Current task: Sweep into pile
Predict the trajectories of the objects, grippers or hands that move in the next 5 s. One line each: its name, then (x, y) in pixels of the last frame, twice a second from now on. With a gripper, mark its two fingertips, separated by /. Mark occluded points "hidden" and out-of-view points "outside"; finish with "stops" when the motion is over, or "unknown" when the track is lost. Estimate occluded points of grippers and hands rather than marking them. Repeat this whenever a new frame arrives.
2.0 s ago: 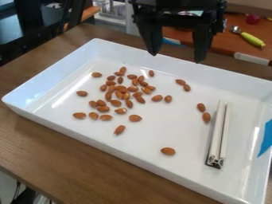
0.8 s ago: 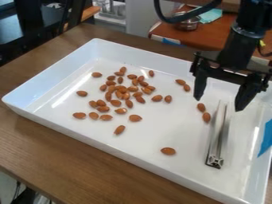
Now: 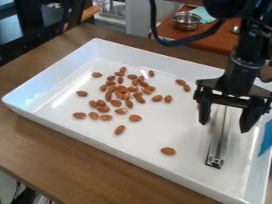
silver metal bar: (220, 133) (219, 132) (196, 123) (158, 110) (130, 104) (108, 102) (115, 97) (175, 94) (200, 101) (177, 93) (155, 86)
brown almonds: (129, 96) (129, 96) (128, 96) (125, 95) (115, 91) (103, 88) (96, 85) (96, 85) (96, 85) (97, 84) (97, 82)
black robot gripper: (203, 124)/(244, 132) (208, 134)/(235, 140) (187, 125)/(208, 130) (152, 110)/(169, 115) (126, 103)/(142, 109) (103, 100)/(118, 105) (108, 95)/(124, 100) (167, 91)/(186, 95) (190, 98)/(209, 103) (169, 91)/(186, 95) (148, 84)/(163, 88)

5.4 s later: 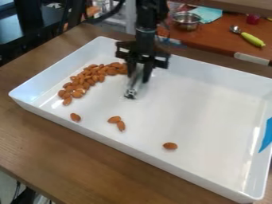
silver metal bar: (137, 79) (106, 72) (123, 51) (185, 63) (235, 100) (222, 135) (199, 138) (165, 123) (136, 109) (112, 98) (95, 92)
brown almonds: (97, 81) (91, 80) (91, 80) (91, 80) (91, 80) (91, 80) (91, 80) (90, 80) (89, 80) (88, 79) (86, 78)
black robot gripper: (130, 78)/(145, 82) (99, 68)/(113, 74) (113, 45)/(130, 49) (175, 57)/(196, 62) (224, 92)/(248, 101) (212, 126)/(234, 136) (190, 130)/(210, 139) (160, 116)/(177, 125) (134, 103)/(147, 111) (112, 93)/(124, 102) (98, 87)/(107, 98)

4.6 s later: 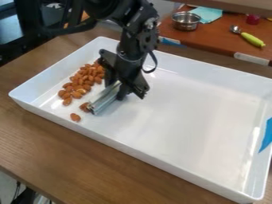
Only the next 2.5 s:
silver metal bar: (108, 95) (98, 91) (111, 89) (124, 87) (172, 97) (228, 110)
black robot gripper: (108, 91)/(119, 100) (100, 87)/(109, 97) (110, 83)/(122, 93) (120, 79)/(135, 89) (164, 90)/(182, 99) (216, 104)/(239, 113)

